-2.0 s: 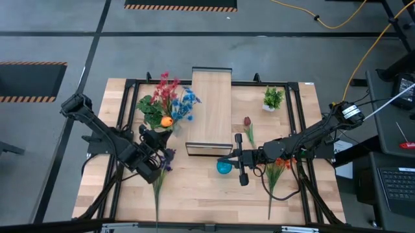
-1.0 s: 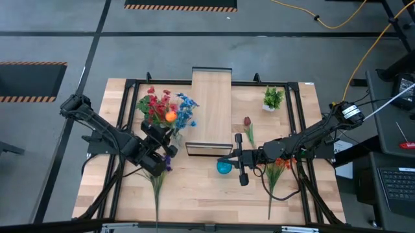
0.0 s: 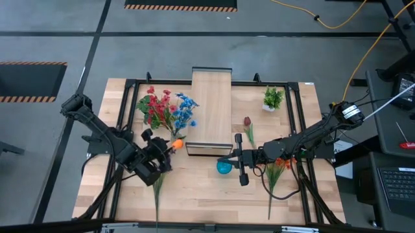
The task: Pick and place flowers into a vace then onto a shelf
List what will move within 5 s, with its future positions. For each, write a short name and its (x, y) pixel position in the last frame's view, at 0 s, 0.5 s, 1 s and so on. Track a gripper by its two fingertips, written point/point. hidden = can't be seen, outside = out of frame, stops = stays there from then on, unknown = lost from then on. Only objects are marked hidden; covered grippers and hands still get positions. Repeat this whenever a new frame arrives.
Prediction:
robot's left gripper: (170, 141)/(173, 147) (165, 157)/(166, 160) (165, 156)/(165, 157) (167, 159)/(168, 159) (175, 183)/(175, 183) (172, 193)/(172, 193) (162, 191)/(162, 191) (154, 192)/(155, 192) (152, 193)/(155, 195) (154, 194)/(159, 197) (152, 195)/(155, 197)
robot's right gripper: (218, 160)/(218, 160) (218, 161)/(218, 161) (218, 161)/(218, 161) (218, 161)/(218, 161) (219, 166)/(219, 166) (224, 170)/(224, 170) (226, 170)/(226, 169) stops

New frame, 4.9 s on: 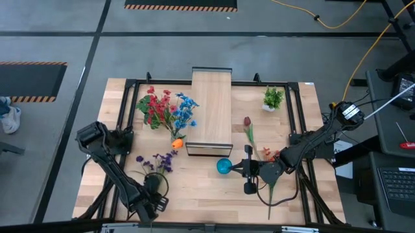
purple flower bunch: (156, 179) (163, 180) (171, 179) (182, 178) (203, 189) (212, 176) (219, 162) (219, 161) (217, 159) (216, 162) (222, 159)
robot's left gripper: (152, 195)/(157, 197) (156, 194)/(156, 194) (161, 190)/(161, 190) (172, 178)/(172, 178) (196, 186)/(196, 186) (210, 171)/(210, 171) (216, 158)/(216, 158) (217, 157)/(217, 157) (217, 156)/(217, 156) (216, 159)/(215, 163) (206, 163)/(204, 171)
robot's right gripper: (229, 169)/(229, 169) (229, 169)/(229, 169) (228, 169)/(228, 169) (225, 170)/(225, 169) (224, 175)/(224, 174) (220, 170)/(220, 163) (217, 162)/(217, 154) (217, 164)/(216, 157) (215, 156)/(215, 154) (216, 161)/(216, 161) (220, 158)/(220, 158)

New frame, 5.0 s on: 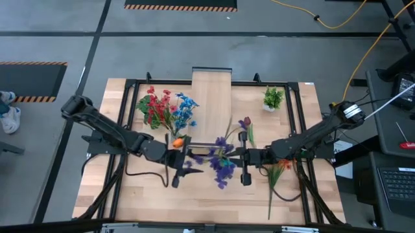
purple flower bunch: (222, 159) (228, 157) (236, 153) (235, 155) (233, 155) (228, 157) (221, 159) (216, 162) stops
robot's left gripper: (206, 163)/(204, 171) (195, 169)/(195, 170) (195, 169)/(195, 170) (191, 180)/(191, 180) (184, 174)/(184, 174) (184, 171)/(184, 171) stops
robot's right gripper: (220, 158)/(220, 158) (228, 160)/(228, 160) (233, 159)/(233, 159) (233, 159)/(233, 159) (233, 159)/(233, 159) (229, 161)/(229, 161) (224, 161)/(224, 161) (223, 164)/(223, 164) (221, 162)/(221, 160) (221, 163)/(221, 157) (220, 164)/(221, 157)

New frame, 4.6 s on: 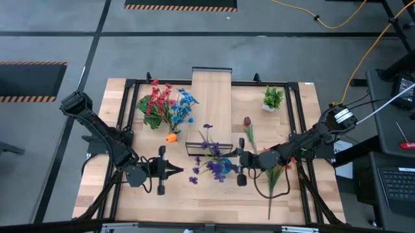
robot's right gripper: (220, 163)/(221, 157) (221, 163)/(222, 156) (229, 161)/(230, 154) (242, 166)/(244, 161) (250, 158)/(252, 155) (252, 153)/(255, 148) (250, 147)/(256, 141) (248, 144)/(254, 139) (250, 145)/(255, 140) (251, 144)/(254, 141) (248, 138)/(249, 138)

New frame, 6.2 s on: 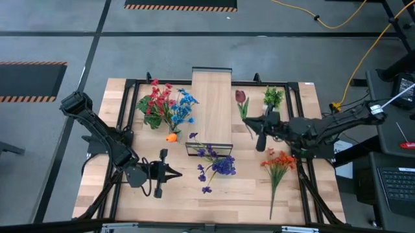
dark red tulip: (244, 111) (237, 131) (233, 144) (229, 151) (226, 154) (224, 156) (223, 158) (223, 160) (223, 161) (229, 159) (236, 156)
robot's right gripper: (243, 119)/(243, 119) (236, 142)/(236, 142) (230, 151)/(230, 151) (227, 157)/(227, 156) (224, 159)/(224, 159) (223, 161)/(223, 161) (221, 163)/(221, 163) (220, 166)/(221, 162) (220, 166)/(222, 160) (225, 163)/(226, 156) (228, 154)/(229, 148)

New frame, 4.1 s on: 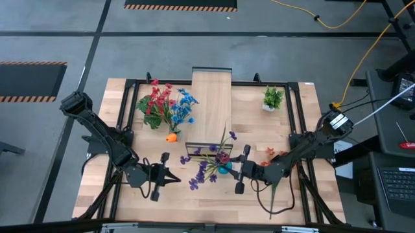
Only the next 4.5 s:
dark red tulip: (223, 161) (231, 158) (236, 155) (238, 154) (240, 154) (241, 155) (239, 155) (238, 156) (240, 156) (246, 155)
robot's right gripper: (221, 166)/(222, 159) (226, 162)/(228, 156) (228, 154)/(229, 147) (231, 156)/(231, 149) (238, 156)/(237, 149) (237, 158)/(237, 152) (235, 161)/(235, 155) (237, 162)/(237, 156) (241, 160)/(240, 153) (249, 160)/(248, 154)

